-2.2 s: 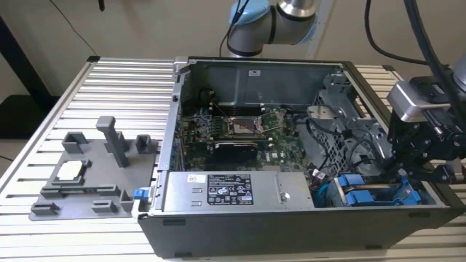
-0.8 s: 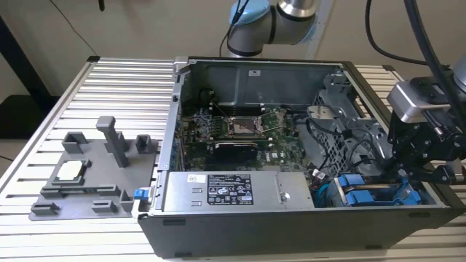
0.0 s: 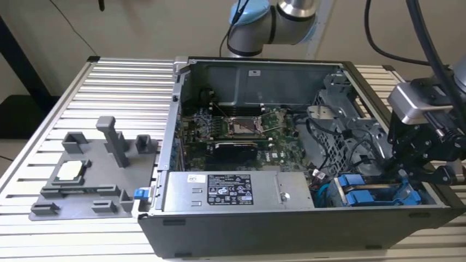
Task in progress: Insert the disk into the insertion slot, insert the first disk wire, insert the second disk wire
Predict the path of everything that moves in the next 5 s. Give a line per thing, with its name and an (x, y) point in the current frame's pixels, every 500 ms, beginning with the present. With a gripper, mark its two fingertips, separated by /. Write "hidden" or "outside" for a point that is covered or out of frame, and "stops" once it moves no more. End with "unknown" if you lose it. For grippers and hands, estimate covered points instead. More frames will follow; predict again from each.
gripper: (390, 170)/(393, 175) (389, 170)/(392, 175) (388, 171)/(391, 176) (387, 172)/(390, 177) (386, 172)/(390, 179) (386, 170)/(391, 179) (389, 166)/(394, 176) (394, 161)/(399, 170) (399, 155)/(405, 164) (403, 151)/(409, 161) (402, 151)/(409, 160)

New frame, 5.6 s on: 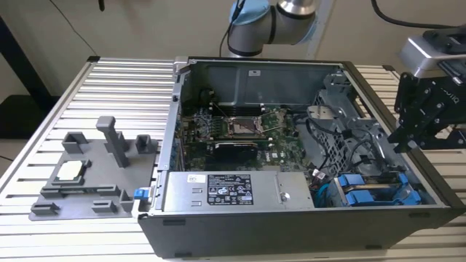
gripper: (395, 141)/(401, 149) (387, 130)/(393, 138) (383, 125)/(388, 132) (379, 125)/(384, 132) (372, 124)/(377, 132) (366, 122)/(371, 129) (363, 122)/(368, 130) (362, 123)/(367, 131) (361, 124)/(366, 131) (358, 124)/(363, 131) (352, 124)/(357, 132)

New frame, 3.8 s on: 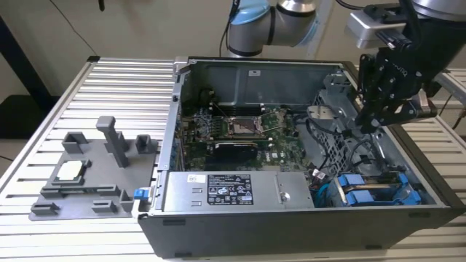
gripper: (361, 124)/(367, 131) (360, 124)/(365, 131) (354, 124)/(359, 131) (349, 125)/(354, 132) (345, 126)/(350, 133) (345, 128)/(351, 135) (343, 126)/(349, 132) (343, 128)/(349, 134) (344, 130)/(350, 136) stops

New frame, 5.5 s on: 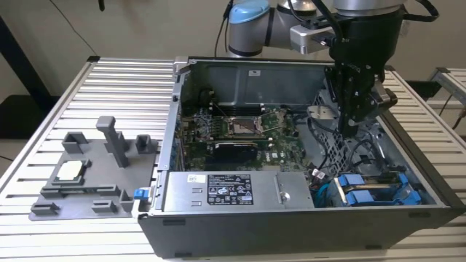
black disk cable with connector: (328, 131) (330, 132) (333, 133) (339, 137) (345, 140) (350, 144) (353, 146) stops
gripper: (346, 132)/(348, 134) (347, 133)/(349, 135) (352, 136)/(354, 139) (359, 142)/(362, 145) (367, 148)/(370, 151) (375, 155)/(378, 158) (381, 159)/(384, 162) (384, 161)/(387, 164) (386, 162)/(389, 165) (385, 161)/(388, 164) (381, 158)/(384, 161)

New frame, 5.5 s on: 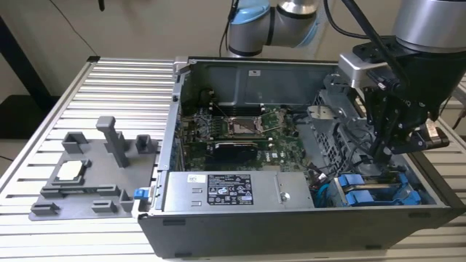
gripper: (379, 155)/(381, 158) (377, 153)/(380, 156) (378, 155)/(380, 158) (380, 159)/(382, 162) (381, 161)/(384, 165) (383, 162)/(386, 166) stops

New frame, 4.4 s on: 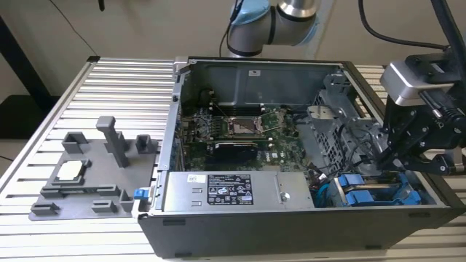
gripper: (385, 162)/(387, 166) (386, 163)/(389, 167) (386, 163)/(388, 166) (386, 163)/(388, 167) (384, 163)/(386, 167) (382, 164)/(384, 168) (381, 166)/(383, 170) (382, 168)/(384, 172) stops

